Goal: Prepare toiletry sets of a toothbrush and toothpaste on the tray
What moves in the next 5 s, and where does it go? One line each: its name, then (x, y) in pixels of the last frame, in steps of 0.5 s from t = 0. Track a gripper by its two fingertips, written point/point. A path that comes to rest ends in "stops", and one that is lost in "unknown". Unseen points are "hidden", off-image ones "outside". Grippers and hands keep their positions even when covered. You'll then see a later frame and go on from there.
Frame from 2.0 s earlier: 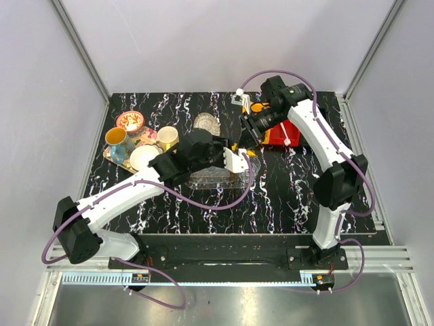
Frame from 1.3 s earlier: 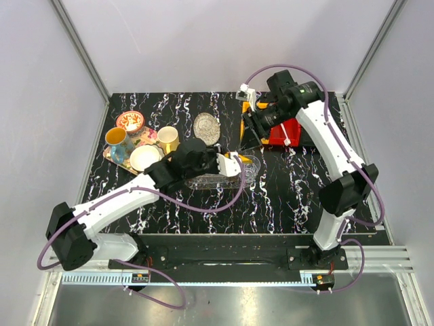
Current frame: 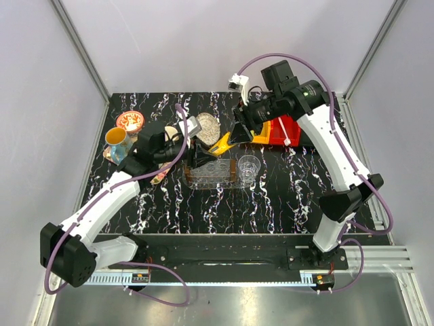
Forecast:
yellow toothpaste tube: (220, 145) (217, 138) (213, 122) (215, 119) (216, 118) (215, 117) (215, 123) (222, 131) (226, 138) stops
robot's left gripper: (215, 151)/(217, 157) (212, 147)/(215, 151) (211, 133)/(214, 136) (216, 130)/(218, 133) (217, 130)/(219, 133) (218, 129)/(220, 132) (215, 127)/(221, 138) (203, 115)/(212, 132) (208, 109)/(214, 127) (219, 116)/(223, 131) (225, 123)/(227, 132)
robot's right gripper: (228, 143)/(232, 135) (225, 143)/(231, 133) (220, 133)/(225, 122) (213, 125)/(218, 115) (212, 123)/(215, 117) (211, 122)/(212, 120) (213, 126)/(213, 126) (220, 133)/(220, 133) (225, 140)/(225, 140) stops

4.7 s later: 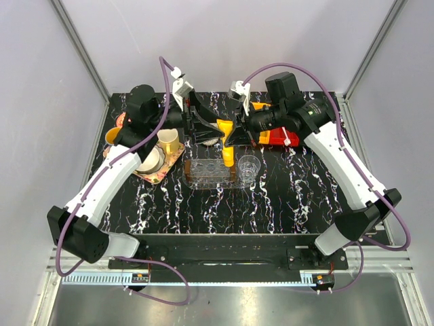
yellow toothpaste tube: (227, 141) (227, 142) (225, 143) (224, 140) (221, 137) (207, 133) (196, 143) (195, 148) (195, 151) stops
robot's left gripper: (222, 119)/(224, 132) (227, 125)/(228, 132) (228, 129)/(228, 132) (226, 129)/(226, 133) (222, 123)/(223, 125) (205, 122)/(206, 123) (194, 134)/(196, 135) (192, 140)/(194, 141) (193, 144)/(195, 145) stops
robot's right gripper: (225, 143)/(225, 143) (225, 143)/(225, 143) (224, 144)/(224, 144) (224, 146)/(224, 144) (223, 147)/(225, 141) (230, 144)/(234, 137) (243, 150)/(249, 143) (256, 151)/(261, 145) stops

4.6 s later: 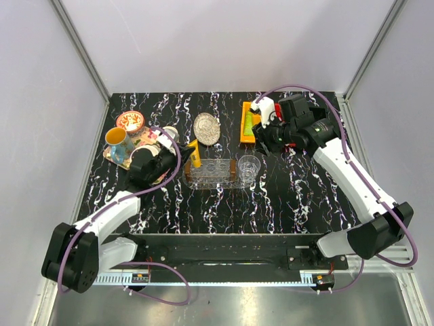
yellow toothpaste tube: (195, 153) (195, 153) (195, 155) (196, 157) (197, 159) stops
robot's left gripper: (193, 145)/(194, 146) (193, 146)/(195, 147) (194, 147)/(196, 148) (195, 148)/(196, 149) (196, 151)/(197, 152) (197, 153)/(198, 154) (197, 154)/(199, 155) (197, 154)/(199, 156) (195, 153)/(201, 157) (189, 150)/(205, 162) (182, 132)/(200, 146)
robot's right gripper: (256, 149)/(261, 143) (256, 149)/(261, 144) (256, 150)/(261, 144) (256, 150)/(261, 144) (255, 150)/(261, 145) (255, 150)/(261, 145) (255, 150)/(261, 145) (255, 151)/(261, 146) (255, 151)/(261, 146) (255, 150)/(261, 145) (255, 131)/(264, 126)

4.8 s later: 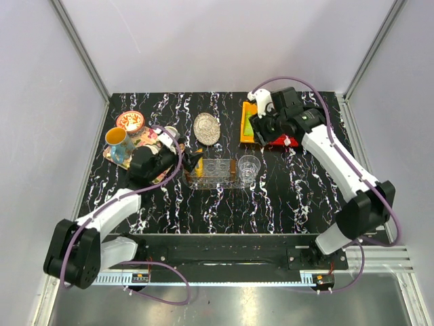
green toothpaste tube: (249, 124) (249, 124) (249, 124) (249, 124) (250, 124) (251, 124) (252, 123) (254, 123) (256, 120) (257, 115) (258, 110)
red bin: (284, 125) (284, 125) (284, 125) (285, 125) (286, 125) (287, 124) (287, 122) (288, 120) stops
black bin: (314, 126) (314, 126) (314, 126) (314, 126) (315, 125) (315, 124) (316, 123) (316, 118) (317, 114) stops
white toothbrush: (283, 131) (283, 131) (283, 131) (284, 131) (285, 130) (286, 130) (286, 129) hidden hidden hidden (290, 122)
robot's left gripper: (186, 139)/(203, 152) (179, 131)/(197, 144) (178, 133)/(196, 146) stops
robot's right gripper: (256, 140)/(263, 134) (256, 124)/(264, 121) (251, 128)/(259, 126) (249, 129)/(257, 128) (247, 130)/(255, 129) (248, 129)/(254, 129) (249, 129)/(256, 128) (251, 131)/(257, 130) (255, 133)/(256, 133) (255, 133)/(256, 133) (257, 116)/(258, 116)

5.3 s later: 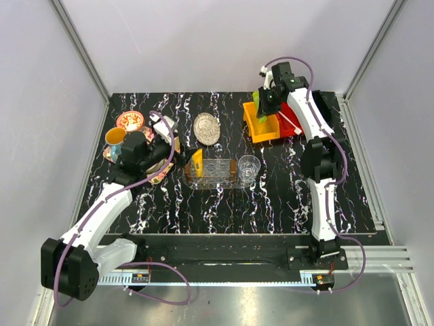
green toothpaste tube: (260, 107) (258, 116) (251, 124) (248, 138) (243, 145) (241, 149) (239, 151) (229, 152) (214, 150) (213, 137) (215, 132)
robot's left gripper: (179, 134)/(197, 148) (180, 122)/(199, 139) (209, 114)/(224, 139) (222, 117)/(229, 141) (226, 122)/(231, 145) (226, 129)/(229, 145) (227, 134)/(228, 142) (220, 139)/(221, 146) (204, 142)/(207, 149) (212, 145)/(216, 152) (222, 139)/(224, 145)
robot's right gripper: (259, 116)/(260, 116) (258, 119)/(259, 119) (251, 133)/(252, 133) (248, 147)/(248, 147) (241, 153)/(241, 153) (237, 158)/(237, 157) (237, 159)/(237, 159) (236, 157)/(237, 154) (240, 132)/(242, 127) (243, 122)/(245, 116) (241, 137)/(244, 125)

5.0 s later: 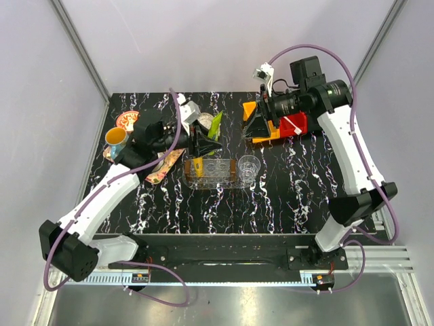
green toothpaste tube: (215, 132) (217, 131) (219, 131) (220, 131) (221, 130) (223, 129) (225, 134) stops
robot's left gripper: (221, 139)/(223, 145) (229, 139)/(230, 144) (230, 142)/(230, 147) (231, 142)/(231, 147) (229, 140)/(230, 150) (219, 135)/(224, 151) (209, 110)/(218, 128) (214, 114)/(224, 127) (219, 117)/(226, 125) (223, 120)/(228, 126) (228, 124)/(228, 125)
robot's right gripper: (241, 136)/(245, 125) (229, 139)/(231, 124) (222, 140)/(224, 126) (219, 135)/(219, 132) (219, 133)/(219, 133) (222, 131)/(222, 131) (226, 140)/(226, 140) stops

